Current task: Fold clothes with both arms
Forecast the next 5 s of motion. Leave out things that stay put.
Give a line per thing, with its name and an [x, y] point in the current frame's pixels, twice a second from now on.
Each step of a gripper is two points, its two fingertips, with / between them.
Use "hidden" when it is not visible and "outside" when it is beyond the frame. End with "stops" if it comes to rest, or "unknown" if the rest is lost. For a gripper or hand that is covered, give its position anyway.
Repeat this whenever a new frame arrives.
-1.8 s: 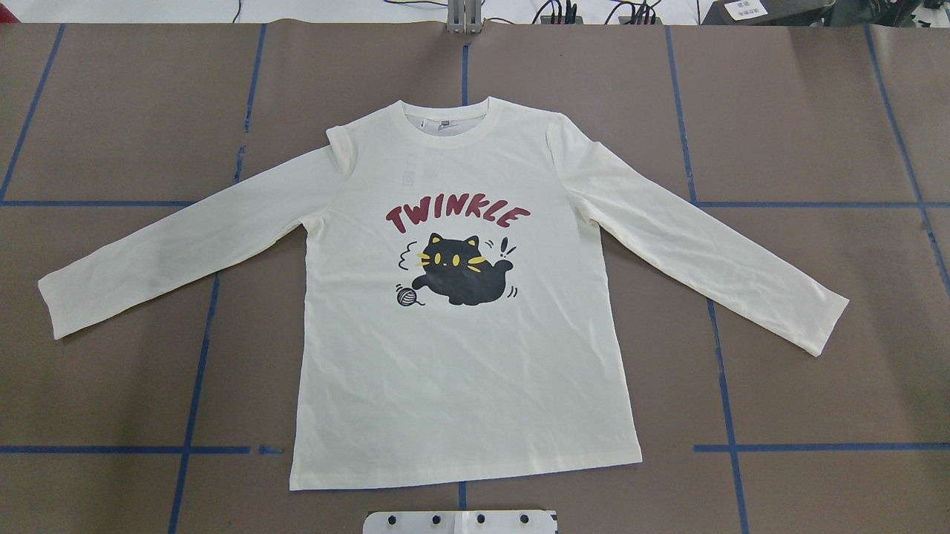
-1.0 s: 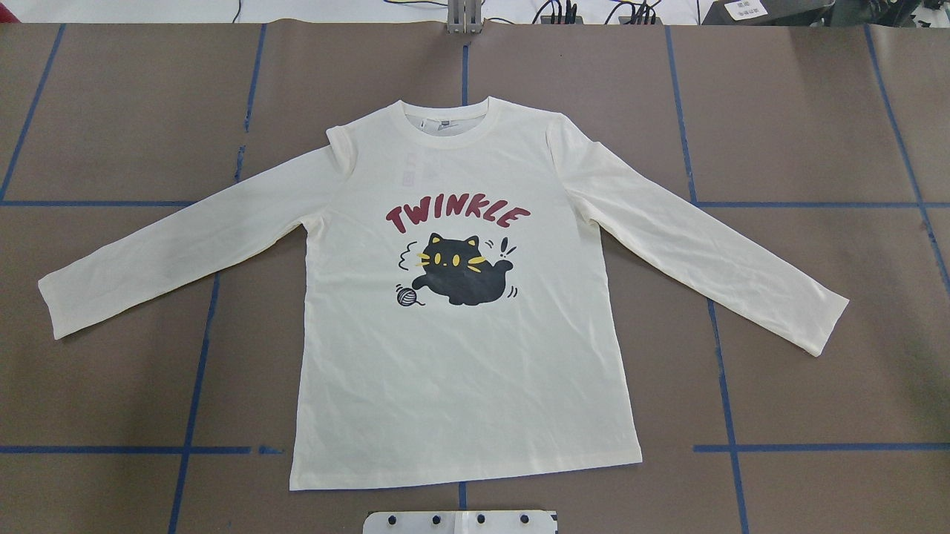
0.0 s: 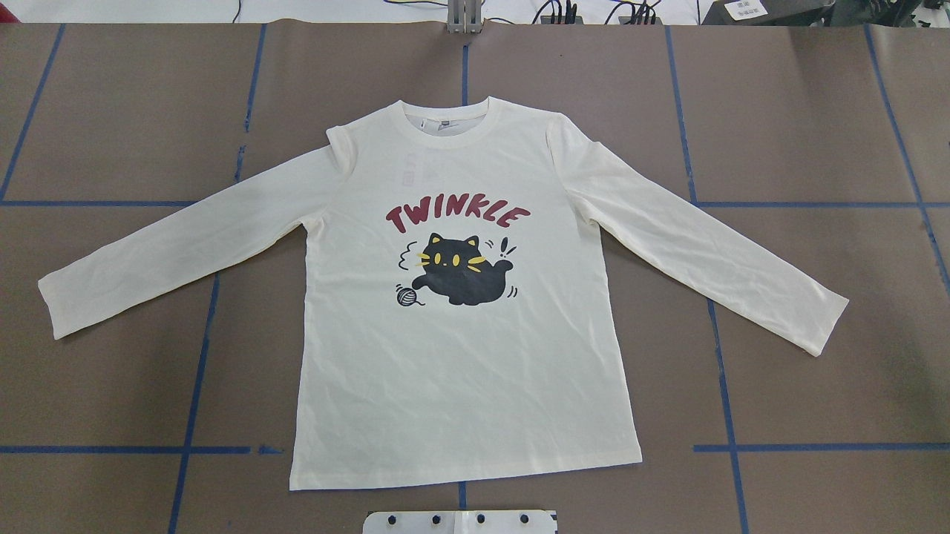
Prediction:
white long-sleeve cat-print shirt: [453, 288] [453, 288] [453, 288] [453, 288] [453, 288] [453, 288] [453, 288] [449, 287] [444, 287] [432, 290] [426, 293]
robot's right gripper: outside [881, 208]/[932, 210] [842, 254]/[876, 255] [828, 285]/[854, 284] [835, 301]/[858, 300] [834, 304]/[855, 303] [836, 301]/[836, 301] [817, 285]/[817, 285] [713, 215]/[713, 215] [571, 118]/[572, 118] [435, 84]/[435, 84]

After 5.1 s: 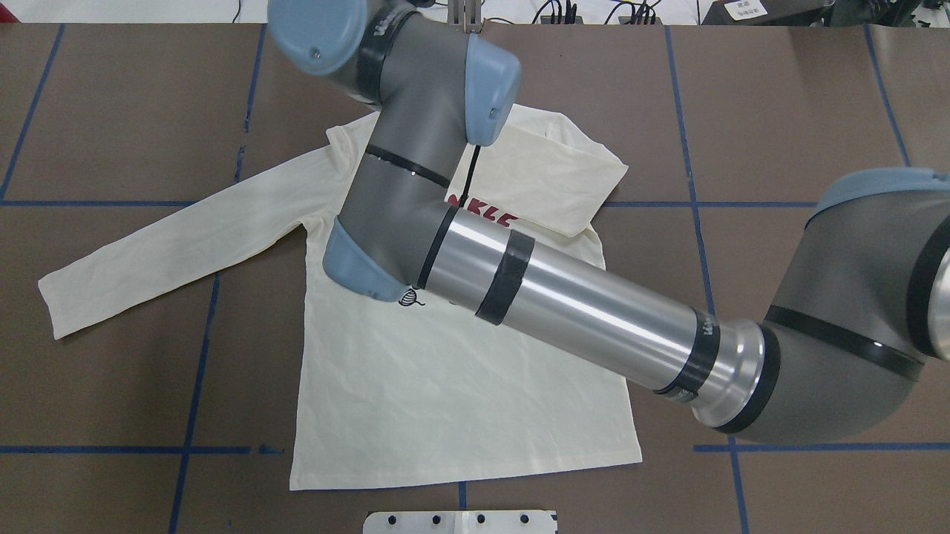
robot's left gripper: outside outside outside outside outside outside outside outside/[11, 238] [6, 274]/[47, 308] [26, 305]/[60, 338] [32, 312]/[64, 343]
robot's right gripper: [415, 103]/[415, 103] [350, 147]/[350, 147] [322, 145]/[322, 145] [293, 128]/[325, 138] [321, 80]/[380, 101] [449, 56]/[511, 66] [625, 72]/[687, 65] [806, 109]/[862, 92] [880, 143]/[934, 128] [890, 152]/[944, 137] [891, 151]/[945, 137]

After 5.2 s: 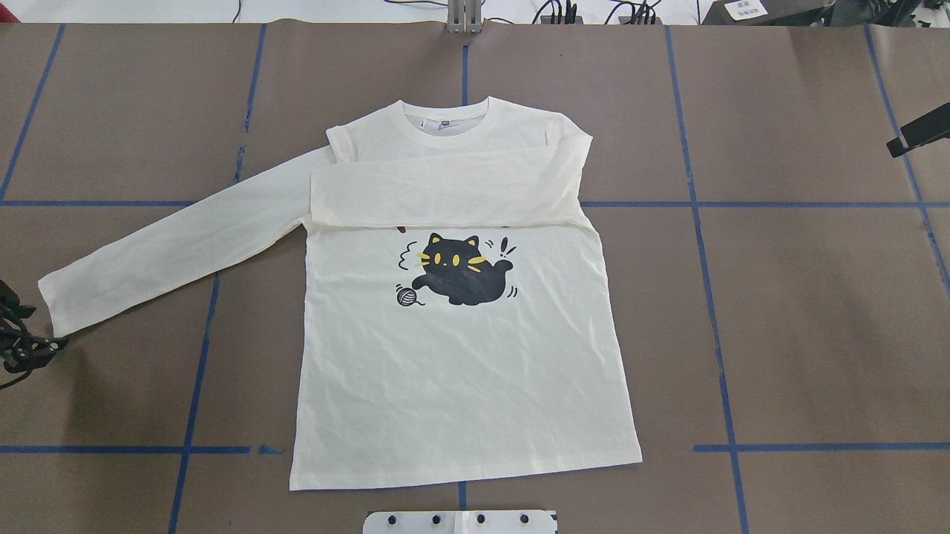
white long-sleeve cat-print shirt: [422, 295] [422, 295] [424, 295] [432, 294] [444, 294] [459, 297] stops
robot's left gripper: [34, 315]/[65, 345] [49, 321]/[66, 338] [70, 320]/[71, 321] [116, 236]/[117, 237] [218, 133]/[219, 134] [383, 54]/[384, 54] [532, 125]/[534, 125] [552, 159]/[560, 162] [531, 163]/[578, 177] [437, 148]/[492, 166] [313, 128]/[365, 152]
robot's right gripper: [891, 151]/[946, 137] [891, 151]/[945, 136] [891, 150]/[945, 136] [892, 151]/[946, 136] [894, 149]/[949, 135] [897, 147]/outside [896, 145]/outside [896, 144]/outside [892, 142]/[947, 128] [817, 126]/[872, 114] [640, 148]/[697, 138]

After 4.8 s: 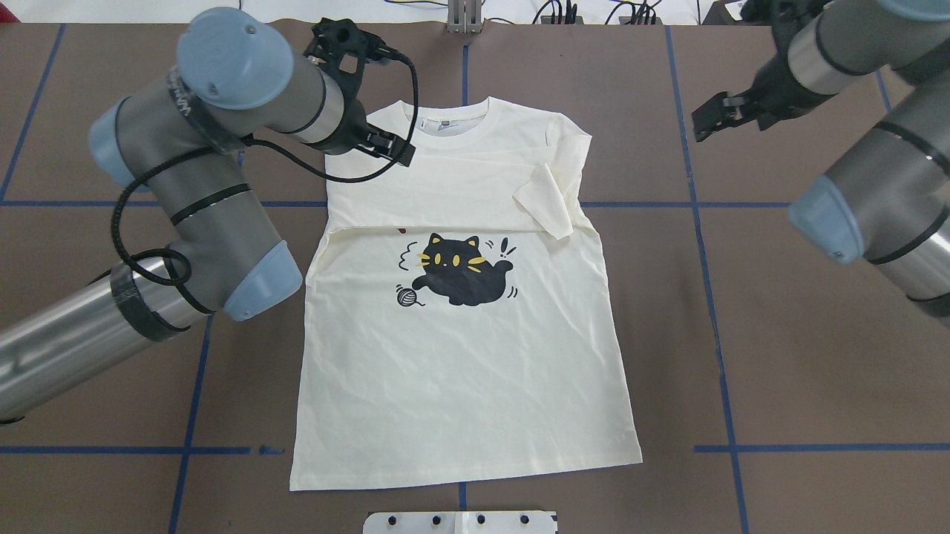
robot's left gripper: [349, 137]/[402, 157] [257, 115]/[306, 144] [234, 120]/[280, 149] stops
robot's right gripper: [696, 136]/[753, 126] [567, 169]/[619, 162] [502, 180]/[541, 174] [492, 189]/[525, 181] [504, 192]/[530, 183] [514, 195]/[533, 188] [513, 197]/[530, 190] [510, 200]/[527, 193] [512, 201]/[525, 196] [522, 198]/[522, 198] [542, 187]/[542, 187]

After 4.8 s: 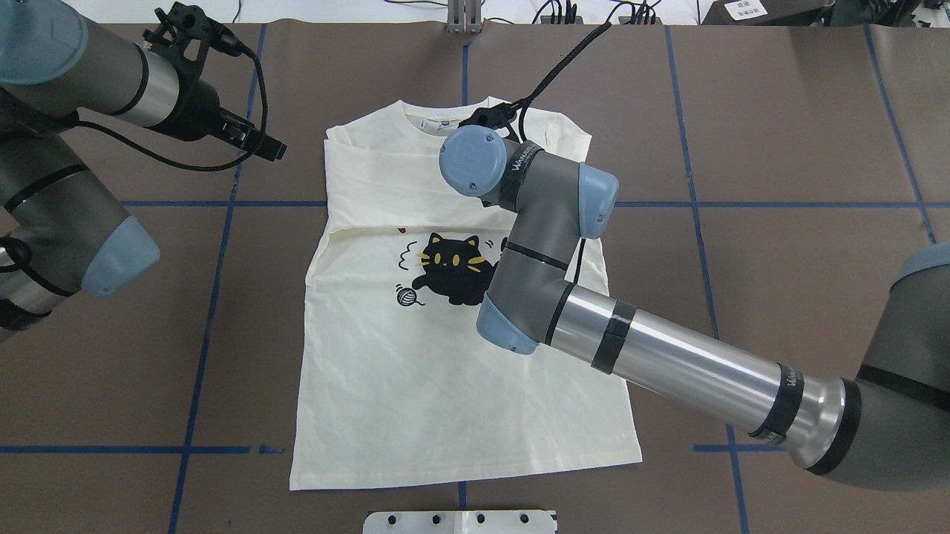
robot's left gripper: [235, 125]/[282, 152] [237, 125]/[284, 151] [238, 126]/[285, 152] [239, 125]/[286, 151] [243, 125]/[292, 147] [261, 173]/[312, 186] [260, 264]/[310, 267] [273, 389]/[323, 387] [279, 468]/[323, 463] [293, 478]/[326, 472] [294, 478]/[325, 473]
robot's right gripper: [529, 192]/[529, 192] [572, 179]/[572, 179] [588, 171]/[588, 170] [572, 168]/[607, 152] [578, 166]/[631, 147] [554, 193]/[610, 193] [556, 274]/[610, 292] [571, 354]/[620, 376] [574, 371]/[624, 392] stops

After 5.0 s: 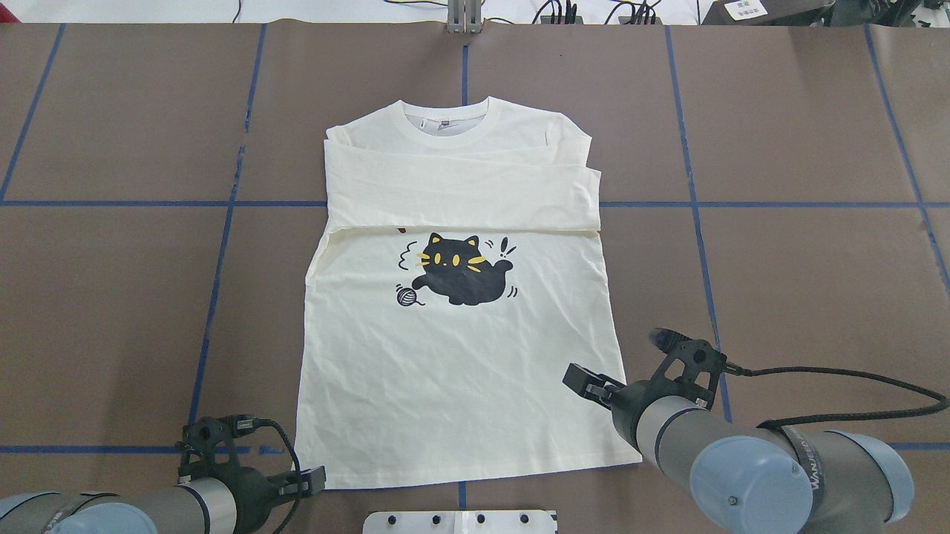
white long-sleeve cat-print shirt: [463, 300] [463, 300] [463, 300] [463, 300] [463, 300] [463, 300] [463, 300] [463, 300] [463, 300] [463, 300] [463, 324]
robot's left gripper: [294, 478]/[325, 473] [290, 479]/[322, 473] [294, 478]/[322, 473] [310, 475]/[310, 475] [311, 474]/[312, 474] [316, 475]/[316, 475] stops
robot's right gripper: [574, 371]/[624, 393] [573, 371]/[624, 393] [573, 372]/[624, 394] [573, 372]/[625, 393] [572, 377]/[622, 399] [590, 418]/[630, 438] [613, 438]/[654, 457] [615, 452]/[652, 469] [621, 455]/[642, 465] [627, 456]/[634, 459] [632, 451]/[633, 452]

